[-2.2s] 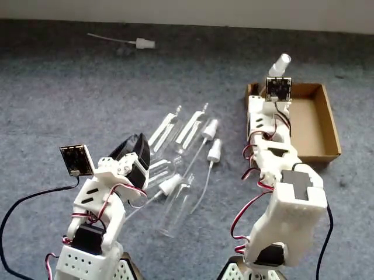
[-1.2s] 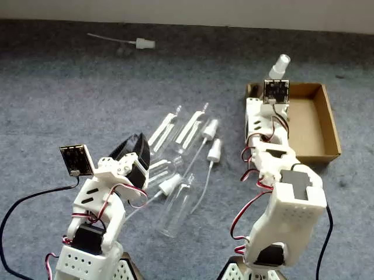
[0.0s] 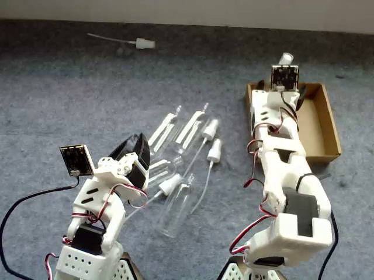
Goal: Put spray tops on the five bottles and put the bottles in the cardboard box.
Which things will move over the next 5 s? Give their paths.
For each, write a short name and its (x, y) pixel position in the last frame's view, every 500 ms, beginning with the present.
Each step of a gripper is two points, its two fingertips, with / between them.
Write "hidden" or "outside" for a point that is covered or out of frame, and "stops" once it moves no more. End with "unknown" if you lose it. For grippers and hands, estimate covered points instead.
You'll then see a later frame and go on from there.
clear plastic bottle: (177, 207) (177, 207) (177, 207) (177, 207) (177, 207) (177, 207) (177, 207) (181, 209) (189, 208) (203, 192) (224, 163)
left gripper: (135, 135)/(141, 134) (135, 135)/(141, 134) (123, 133)/(131, 134) (117, 144)/(125, 143) (110, 143)/(118, 142) (110, 143)/(117, 142) (110, 143)/(117, 142) (110, 143)/(117, 142) (110, 143)/(117, 142) (109, 142)/(117, 141) (109, 140)/(116, 139)
right gripper: (261, 81)/(305, 86) (271, 78)/(318, 89) (248, 100)/(293, 105) (247, 134)/(289, 131) (227, 164)/(267, 146) (192, 185)/(235, 154) (183, 195)/(232, 160) (176, 203)/(233, 171) (176, 202)/(221, 188) (188, 191)/(218, 187) (208, 164)/(238, 158)

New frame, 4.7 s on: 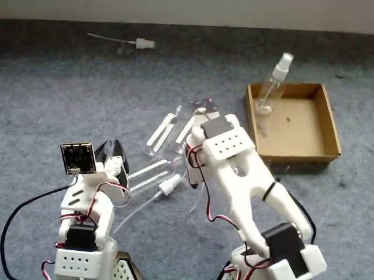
clear plastic bottle: (211, 183) (230, 161) (239, 183) (241, 190) (242, 189) (242, 187) (242, 189) (241, 190) (241, 190) (242, 180) (247, 160)
left gripper: (109, 141)/(116, 139) (109, 139)/(116, 138) (109, 139)/(116, 138) (109, 139)/(116, 138) (109, 139)/(116, 138) (113, 139)/(121, 139) (115, 139)/(122, 139) (115, 139)/(122, 139) (115, 139)/(122, 139) (118, 143)/(126, 143) (128, 150)/(136, 152)
right gripper: (195, 185)/(224, 180) (215, 161)/(244, 154) (225, 183)/(250, 170) (227, 190)/(252, 178) (228, 191)/(253, 178) (228, 187)/(254, 175) (228, 190)/(254, 177) (227, 192)/(253, 178) (227, 192)/(252, 178) (226, 178)/(253, 168) (226, 152)/(258, 149)

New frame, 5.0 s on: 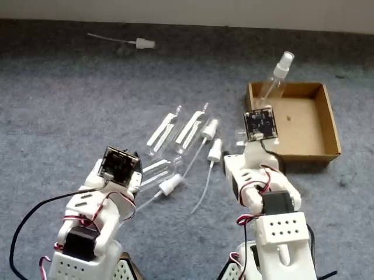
clear plastic bottle: (247, 160) (244, 159) (243, 159) (243, 160) (243, 160) (243, 160) (243, 160) (243, 160) (221, 160) (194, 151) (189, 150)
white spray top with tube: (154, 198) (154, 198) (154, 198) (154, 198) (154, 198) (153, 196) (151, 193) (149, 181) (154, 159) (125, 121) (126, 94)
left gripper: (128, 150)/(136, 152) (133, 163)/(141, 168) (143, 174)/(151, 183) (159, 180)/(168, 192) (162, 178)/(175, 193) (164, 178)/(175, 191) (165, 178)/(172, 187) (166, 163)/(174, 172) (171, 135)/(180, 143) (116, 93)/(134, 93) (105, 65)/(127, 63)
right gripper: (226, 152)/(258, 149) (225, 150)/(257, 148) (224, 151)/(256, 148) (224, 154)/(256, 151) (224, 154)/(256, 151) (224, 154)/(256, 151) (224, 155)/(256, 151) (224, 155)/(256, 151) (207, 160)/(235, 151) (178, 150)/(204, 139) (173, 150)/(197, 138)

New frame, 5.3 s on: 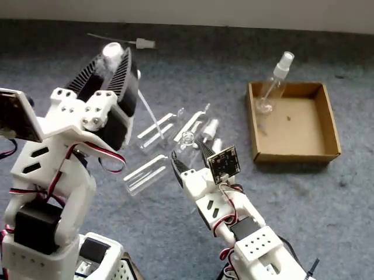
clear plastic bottle: (189, 151) (188, 152) (188, 152) (191, 151) (194, 151) (195, 152) (201, 150) (209, 149) (215, 148) (212, 145) (195, 138)
white spray top with tube: (131, 79) (156, 84) (173, 105) (185, 129) (189, 135) (190, 137) (197, 135) (207, 131) (214, 128) (211, 125) (193, 116)
left gripper: (104, 51)/(129, 48) (131, 56)/(154, 53) (157, 79)/(178, 79) (173, 109)/(192, 112) (178, 119)/(196, 123) (178, 122)/(196, 125) (173, 130)/(188, 134) (166, 141)/(179, 145) (165, 153)/(175, 157) (185, 169)/(193, 173) (188, 173)/(196, 179)
right gripper: (174, 151)/(197, 139) (173, 152)/(195, 139) (173, 152)/(195, 139) (177, 152)/(199, 137) (179, 153)/(202, 136) (180, 154)/(202, 136) (186, 150)/(208, 134) (193, 145)/(217, 133) (199, 141)/(224, 131) (195, 138)/(220, 128) (176, 129)/(201, 117)

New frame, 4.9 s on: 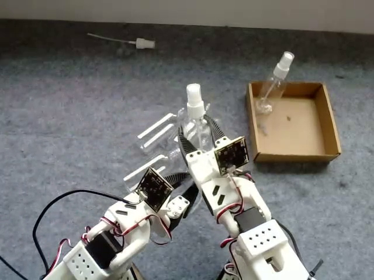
clear plastic bottle: (199, 136) (180, 144) (165, 136) (203, 127) (268, 129) (298, 127) (307, 117) (316, 107) (315, 103) (314, 98) (314, 97)
white spray top with tube: (197, 114) (175, 122) (172, 136) (210, 129) (274, 126) (305, 121) (315, 108) (324, 95) (325, 88) (325, 81) (325, 80)
left gripper: (190, 174)/(198, 180) (181, 169)/(190, 174) (162, 152)/(171, 156) (154, 145)/(164, 148) (153, 143)/(162, 145) (153, 143)/(162, 145) (153, 144)/(162, 146) (153, 145)/(162, 146) (150, 143)/(159, 145) (148, 141)/(157, 144) (147, 141)/(156, 143)
right gripper: (181, 128)/(206, 116) (160, 136)/(184, 121) (150, 135)/(173, 118) (188, 122)/(212, 111) (252, 119)/(280, 118) (284, 117)/(313, 121) (294, 108)/(321, 114) (304, 99)/(330, 106) (303, 94)/(329, 101) (302, 89)/(327, 96) (301, 89)/(328, 96)

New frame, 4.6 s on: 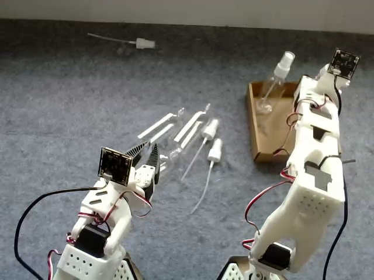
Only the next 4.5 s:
left gripper: (147, 141)/(156, 143) (147, 141)/(156, 143) (147, 141)/(156, 143) (147, 142)/(156, 144) (148, 143)/(156, 145) (143, 142)/(152, 144) (136, 144)/(144, 146) (135, 150)/(144, 153) (131, 150)/(140, 152) (114, 141)/(122, 143)
right gripper: (302, 88)/(327, 95) (301, 89)/(328, 96) (301, 89)/(331, 97) (305, 85)/(342, 96) (315, 78)/(354, 89) (305, 79)/(338, 84) (262, 97)/(280, 95) (232, 131)/(244, 130) (228, 158)/(239, 156) (225, 165)/(235, 163)

